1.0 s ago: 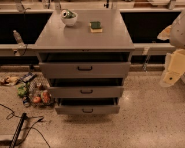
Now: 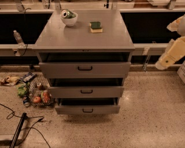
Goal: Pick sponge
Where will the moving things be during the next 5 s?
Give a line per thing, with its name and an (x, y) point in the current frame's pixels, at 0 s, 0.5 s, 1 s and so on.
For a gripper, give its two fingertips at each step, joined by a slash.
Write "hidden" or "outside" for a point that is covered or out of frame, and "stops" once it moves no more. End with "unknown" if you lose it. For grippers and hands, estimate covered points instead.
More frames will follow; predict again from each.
robot gripper: (158, 68)/(156, 65) (138, 46)/(137, 43) (122, 29)/(123, 26) (113, 19)/(115, 16) (112, 19)/(113, 16) (96, 23)/(97, 21) (89, 27)/(90, 25) (86, 30)/(87, 27) (86, 31)/(88, 29) (85, 31)/(89, 26) (85, 30)/(91, 24)

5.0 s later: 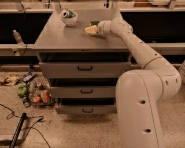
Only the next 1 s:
green and yellow sponge: (96, 27) (91, 25) (88, 18)
robot gripper: (85, 30)/(91, 24) (86, 27)/(91, 22) (85, 21)/(90, 16)

